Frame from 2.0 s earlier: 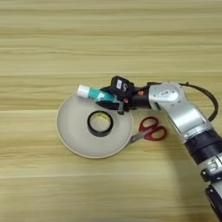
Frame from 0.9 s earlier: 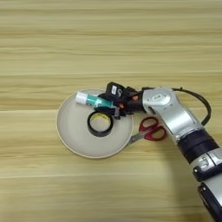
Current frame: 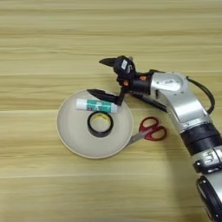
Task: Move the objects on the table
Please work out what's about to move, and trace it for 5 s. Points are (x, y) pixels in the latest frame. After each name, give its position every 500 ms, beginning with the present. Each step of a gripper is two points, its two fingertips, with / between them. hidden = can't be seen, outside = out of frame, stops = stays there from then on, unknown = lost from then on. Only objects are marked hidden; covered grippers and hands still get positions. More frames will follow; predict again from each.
black marker pen: (149, 100) (149, 100) (149, 100) (149, 100) (149, 100) (149, 100) (149, 100) (149, 100) (146, 89) (125, 86) (108, 94)
black robot gripper: (99, 62)/(87, 90) (131, 45)/(114, 70) (147, 56)/(130, 77) (152, 72)/(136, 91) (153, 84)/(139, 101) (151, 90)/(141, 103) (146, 95)/(141, 102) (145, 96)/(141, 101) (142, 85)/(139, 91) (121, 81)/(119, 89) (103, 90)/(101, 98)

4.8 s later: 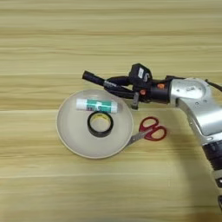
black marker pen: (110, 85) (104, 108) (99, 127) (101, 134) (103, 137) (104, 139) (104, 137) stops
black robot gripper: (106, 80)/(104, 89) (98, 105)/(96, 113) (93, 125)/(91, 133) (95, 131)/(96, 140) (98, 133)/(99, 143) (100, 134)/(101, 145) (100, 132)/(102, 147) (100, 123)/(103, 143) (103, 83)/(100, 113) (125, 58)/(117, 92) (144, 66)/(137, 99)

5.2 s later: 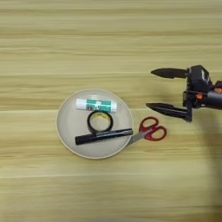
green and white glue stick: (96, 105) (96, 105) (96, 105) (96, 105) (96, 105) (96, 105) (96, 105) (96, 105) (95, 104) (93, 102) (94, 101)
black marker pen: (104, 137) (104, 137) (104, 137) (104, 137) (104, 137) (104, 137) (104, 137) (104, 136) (103, 134) (102, 131) (102, 131)
red-handled scissors: (143, 134) (143, 134) (143, 134) (143, 134) (142, 133) (142, 133) (142, 132) (142, 130) (141, 128) (143, 125) (150, 122)
round beige plate: (95, 124) (95, 124) (95, 124) (95, 124) (95, 124) (95, 124) (95, 124) (95, 124) (94, 122) (92, 119) (93, 119)
black tape roll: (100, 123) (100, 123) (100, 123) (100, 123) (100, 123) (100, 123) (100, 123) (100, 123) (99, 121) (98, 118) (98, 118)
black robot gripper: (151, 72)/(145, 104) (149, 95)/(148, 127) (151, 114)/(152, 146) (153, 111)/(152, 141) (150, 110)/(149, 141) (147, 111)/(147, 141) (146, 111)/(147, 140) (145, 113)/(146, 135) (145, 115)/(145, 131) (147, 115)/(148, 128) (155, 113)/(157, 125)

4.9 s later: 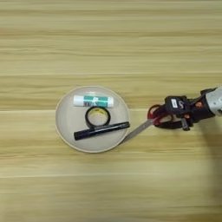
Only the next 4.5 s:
red-handled scissors: (148, 123) (159, 119) (174, 113) (181, 111) (184, 110) (184, 110) (175, 110) (173, 110) stops
black robot gripper: (152, 113)/(155, 126) (165, 110)/(167, 122) (184, 106)/(184, 118) (192, 104)/(191, 116) (198, 102)/(194, 117) (200, 100)/(193, 121) (181, 98)/(177, 125) (171, 93)/(167, 121) (158, 87)/(155, 117) (147, 88)/(146, 120)

